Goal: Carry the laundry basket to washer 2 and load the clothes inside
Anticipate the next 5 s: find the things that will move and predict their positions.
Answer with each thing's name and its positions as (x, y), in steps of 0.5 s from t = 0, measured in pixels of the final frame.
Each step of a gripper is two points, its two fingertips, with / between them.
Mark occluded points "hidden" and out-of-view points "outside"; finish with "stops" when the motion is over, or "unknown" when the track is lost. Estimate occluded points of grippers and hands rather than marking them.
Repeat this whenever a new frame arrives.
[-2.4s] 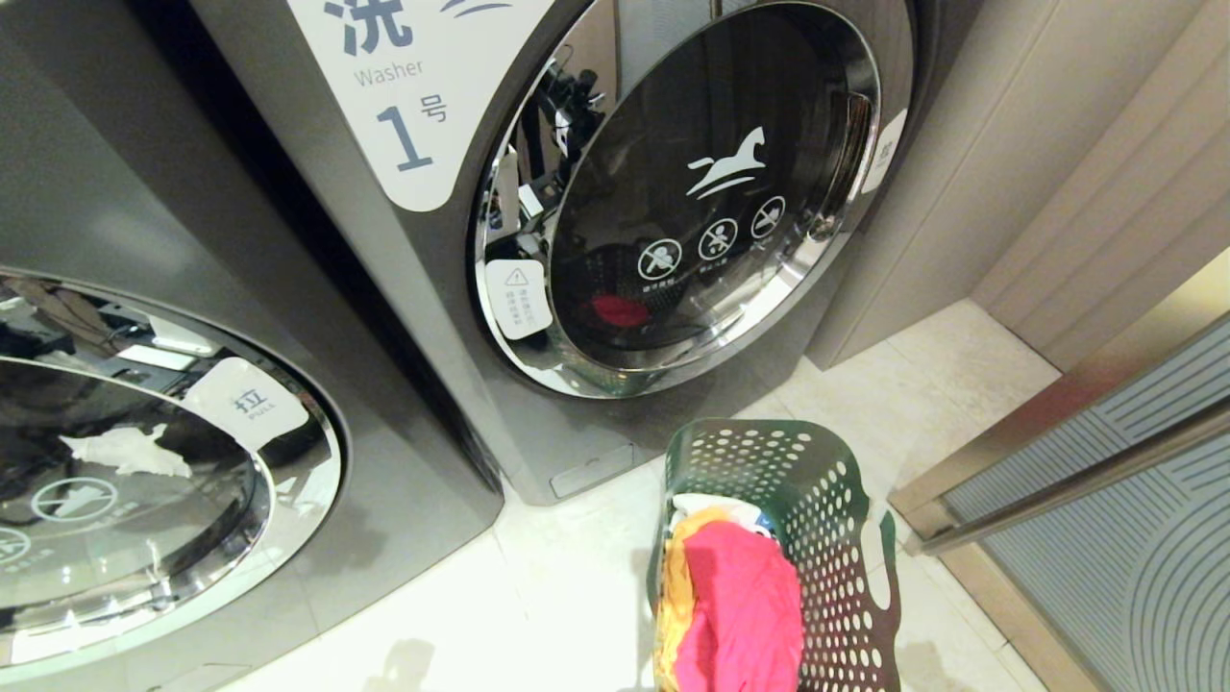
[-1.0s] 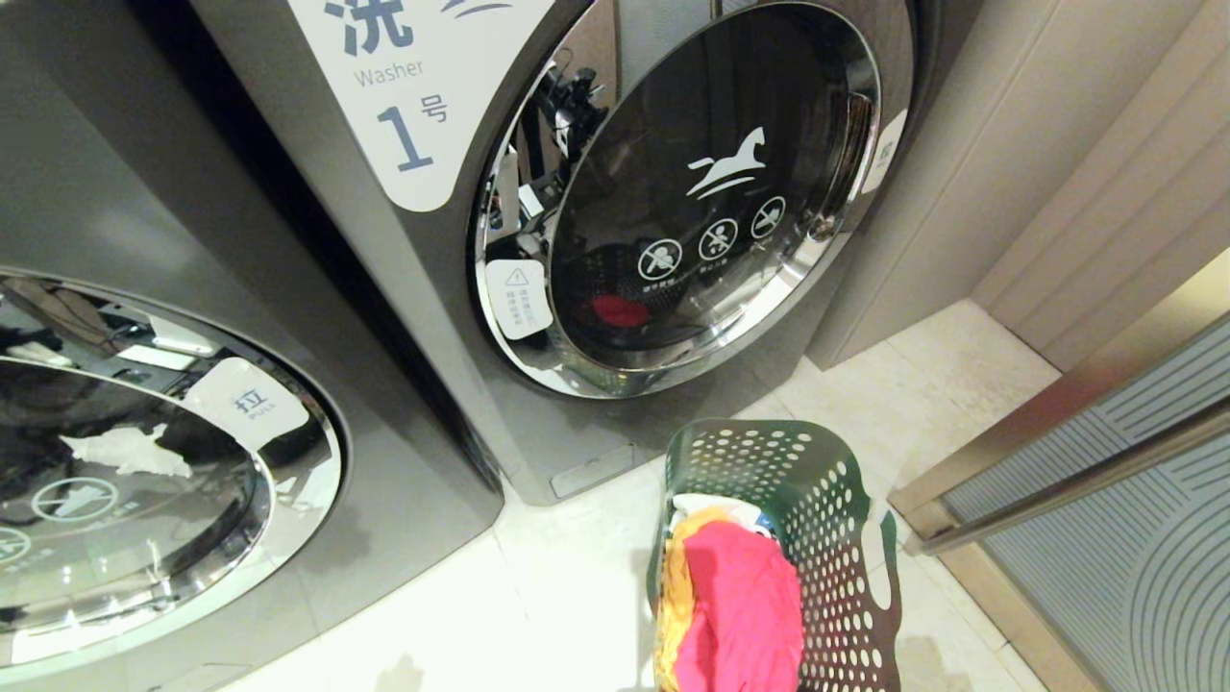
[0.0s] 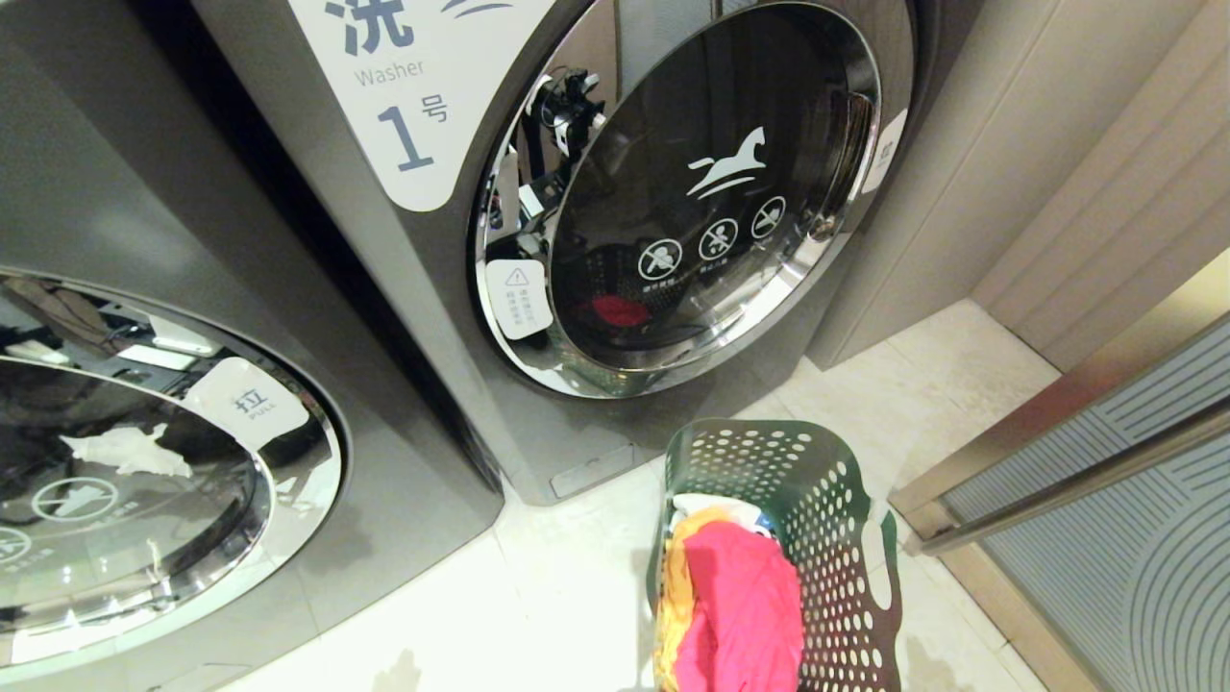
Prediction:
green laundry basket with clothes: (773, 573) (772, 573) (770, 580) (761, 589) (755, 599) (752, 609) (768, 619) (877, 635) (925, 644) (957, 651) (976, 655)

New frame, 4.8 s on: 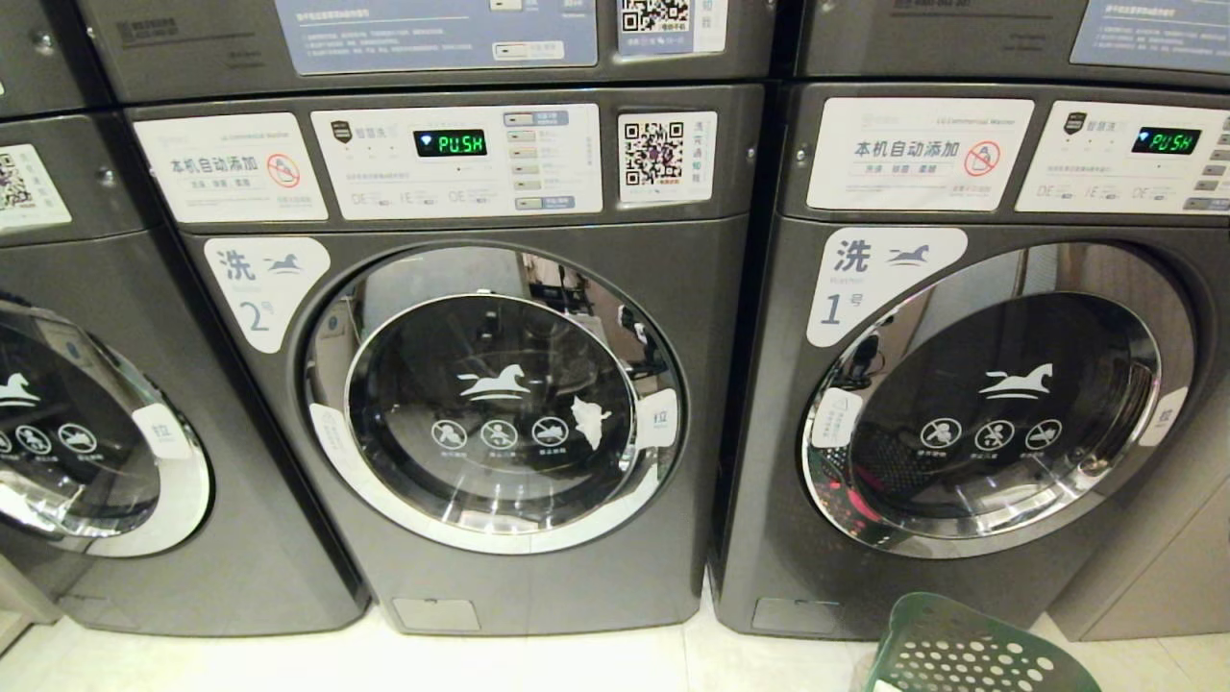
robot's right gripper: outside outside (1129, 603)/(1134, 604) (1053, 655)/(1057, 656) (960, 635)/(963, 636) (935, 635)/(938, 635) (916, 631)/(919, 633) (902, 630)/(905, 631) (875, 618)/(920, 637) (861, 626)/(925, 655) (870, 629)/(942, 658)

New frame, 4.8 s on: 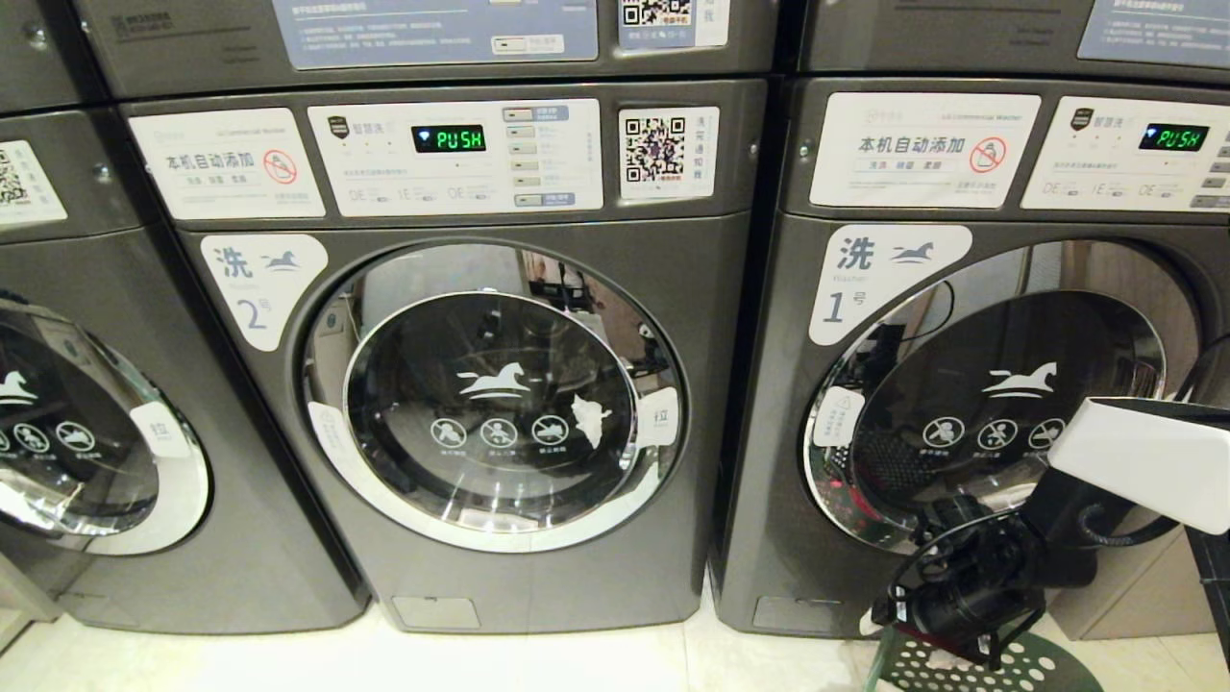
green laundry basket with clothes: (976, 655) (976, 655) (976, 655) (976, 655) (980, 655) (992, 655) (1002, 651) (996, 650) (982, 647) (971, 642) (953, 640)
robot's right gripper: (862, 626)/(932, 655) (859, 624)/(930, 656) (850, 624)/(919, 655) (870, 631)/(900, 644) (893, 643)/(896, 643) (923, 647)/(926, 647) (935, 653)/(938, 652) (928, 659)/(931, 659) (900, 650)/(903, 649) (888, 638)/(890, 638) (872, 629)/(888, 627)

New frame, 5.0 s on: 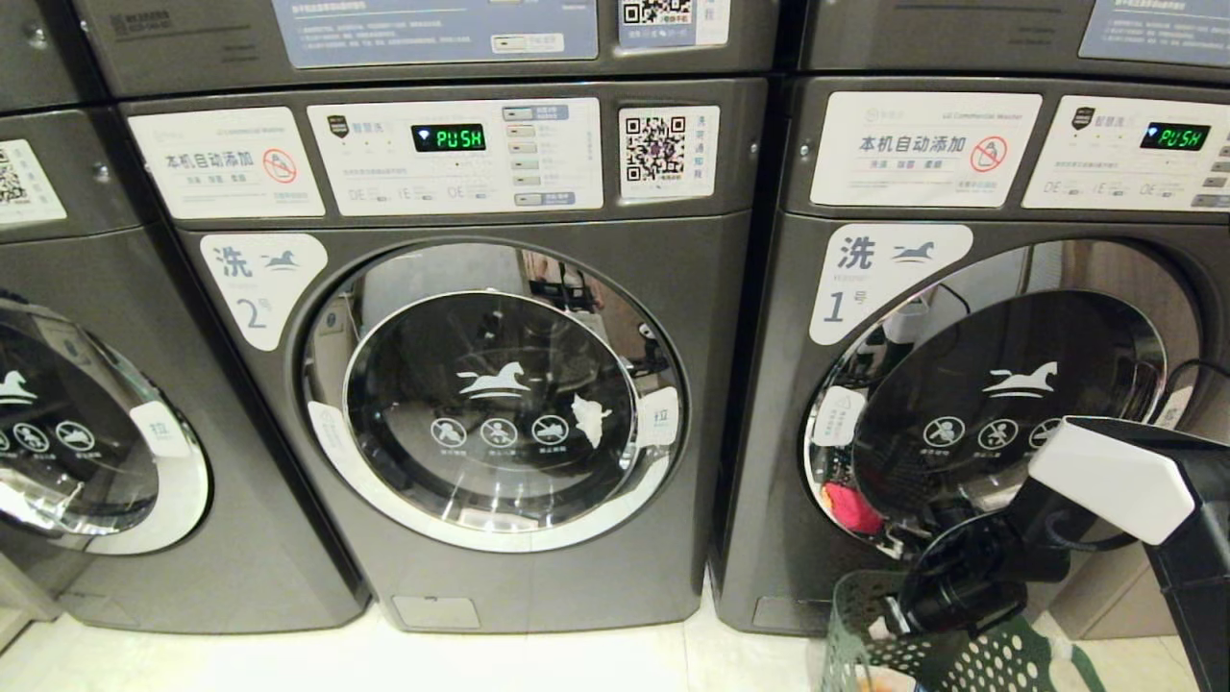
green laundry basket with clothes: (953, 640) (951, 640) (949, 640) (949, 640) (949, 640) (949, 640) (949, 640) (946, 637) (926, 621) (911, 618) (871, 615)
robot's right gripper: (872, 629)/(888, 627) (877, 634)/(920, 629) (931, 592)/(975, 587) (1069, 569)/(1072, 569) outside outside outside outside stops

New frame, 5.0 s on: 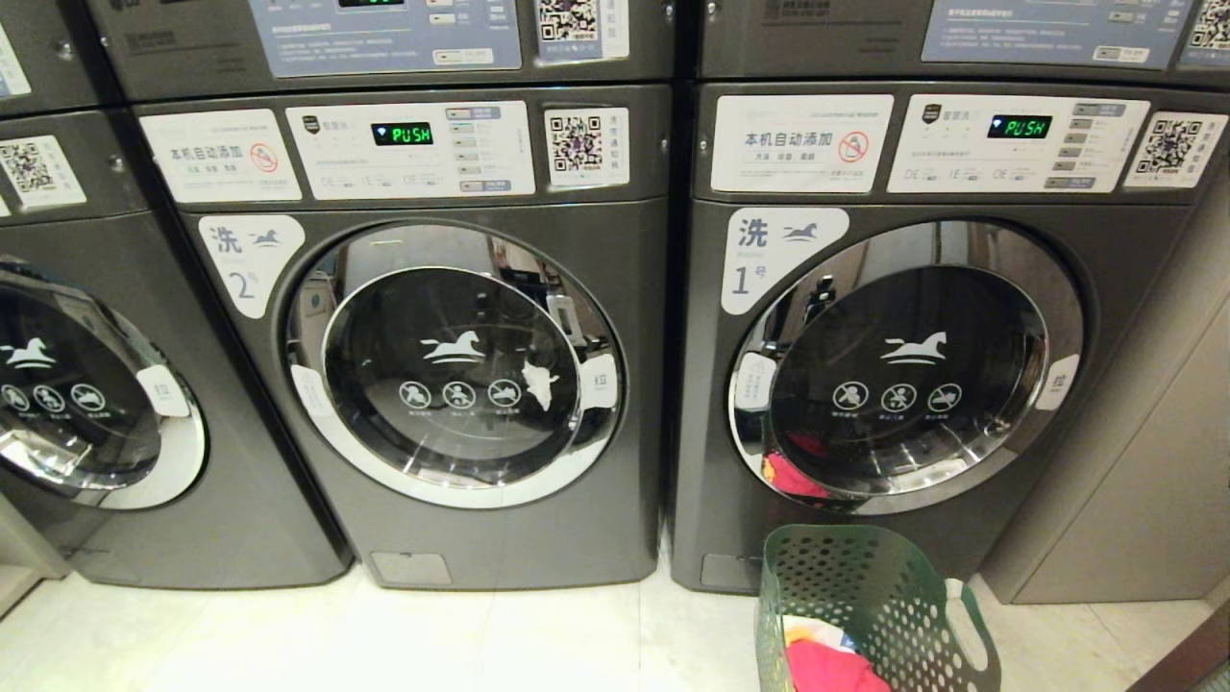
green laundry basket with clothes: (871, 615) (807, 617) (780, 617) (784, 618) (866, 630) (912, 639) (861, 630) (742, 615) (675, 611) (653, 609) (653, 609)

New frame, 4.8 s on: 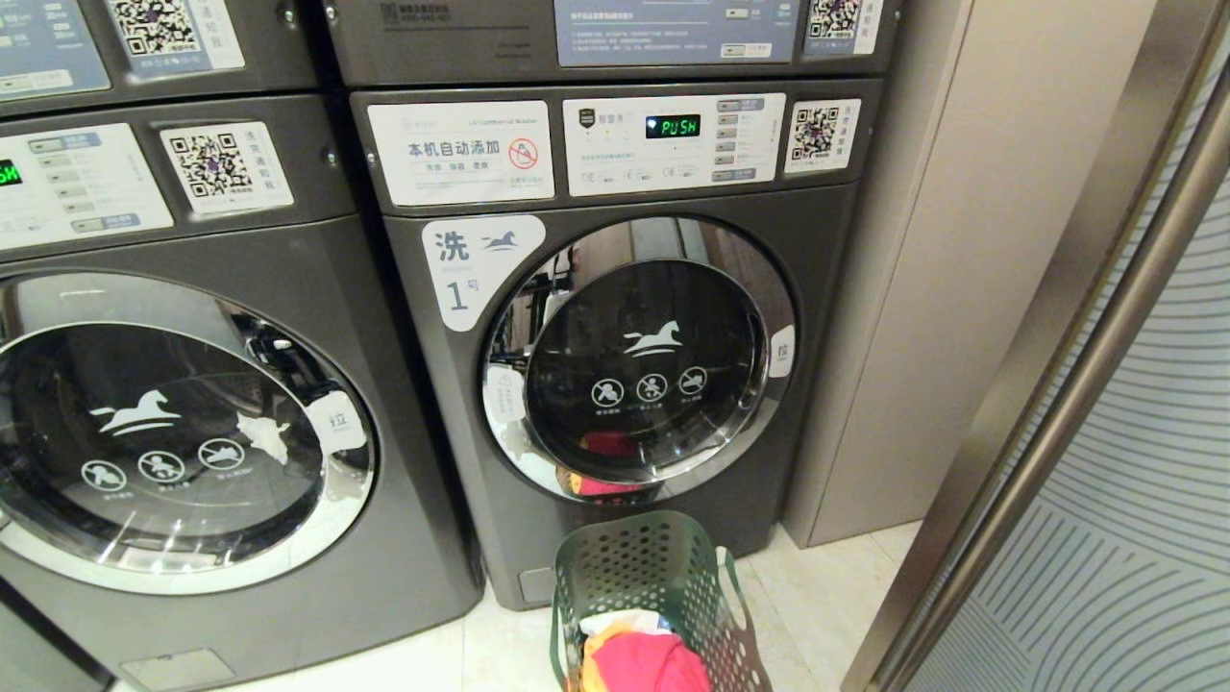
robot's left gripper: outside outside outside (126, 496)/(174, 481) (217, 390)/(265, 378) (263, 408)/(294, 421) (283, 423)/(321, 444) (287, 426)/(335, 439) (312, 422)/(357, 434) (323, 417)/(366, 431) (340, 424)/(378, 441)

